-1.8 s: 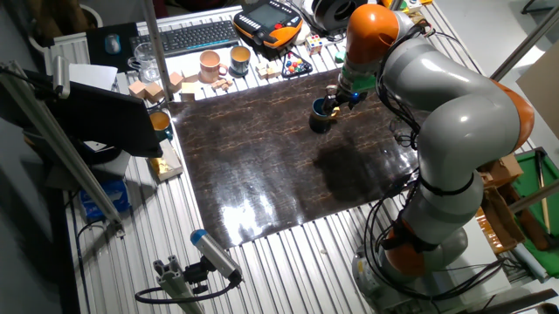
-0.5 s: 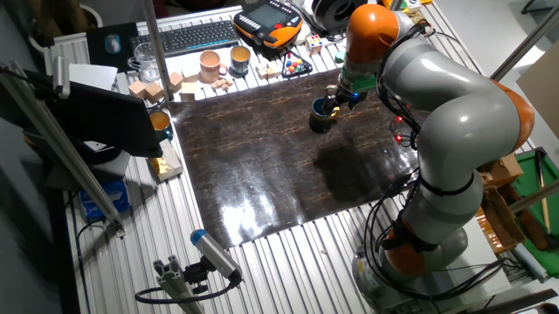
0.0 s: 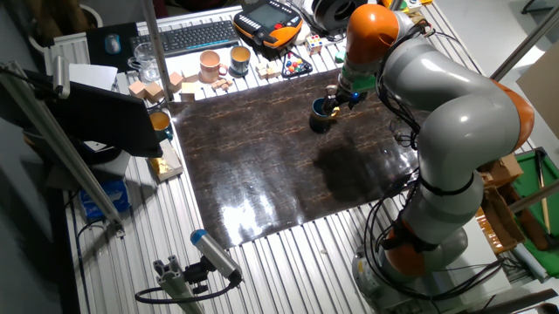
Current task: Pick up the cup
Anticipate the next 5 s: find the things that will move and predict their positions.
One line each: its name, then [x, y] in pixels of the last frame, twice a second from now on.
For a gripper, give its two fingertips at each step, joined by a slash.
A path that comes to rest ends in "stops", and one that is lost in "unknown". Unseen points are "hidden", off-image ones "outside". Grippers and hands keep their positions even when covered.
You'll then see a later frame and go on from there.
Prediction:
gripper: [327, 113]/[349, 108] [327, 113]/[349, 108] [329, 114]/[346, 110] [334, 113]/[341, 112] [338, 113]/[338, 113] [339, 112]/[339, 112] [344, 112]/[344, 112] stops

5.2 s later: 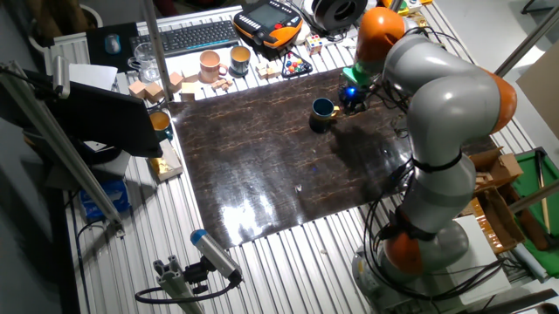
gripper: [345, 112]/[345, 112] [345, 112]/[345, 112] [345, 108]/[345, 108] [342, 106]/[342, 106] [343, 105]/[344, 106] [340, 102]/[343, 110] [339, 104]/[342, 112] [336, 105]/[339, 113] [335, 107]/[338, 114] stops

